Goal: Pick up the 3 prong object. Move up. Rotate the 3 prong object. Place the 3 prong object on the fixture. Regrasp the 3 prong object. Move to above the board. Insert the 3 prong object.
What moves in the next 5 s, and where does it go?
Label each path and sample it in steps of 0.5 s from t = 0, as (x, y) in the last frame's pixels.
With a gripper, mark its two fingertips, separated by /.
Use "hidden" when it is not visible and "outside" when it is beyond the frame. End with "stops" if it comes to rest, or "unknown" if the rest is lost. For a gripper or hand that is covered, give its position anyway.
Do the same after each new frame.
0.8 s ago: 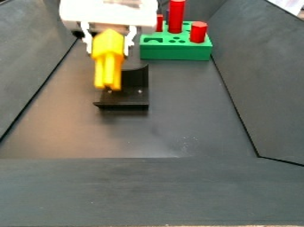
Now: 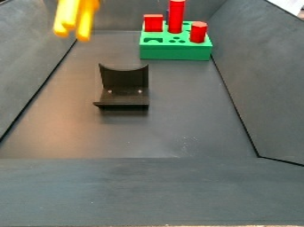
yellow three-prong object: (77, 9) (64, 1) hidden hidden hidden hidden hidden hidden (181, 3) (181, 8) (182, 17)
gripper: outside outside outside outside outside outside outside outside outside outside (175, 12)/(184, 11)

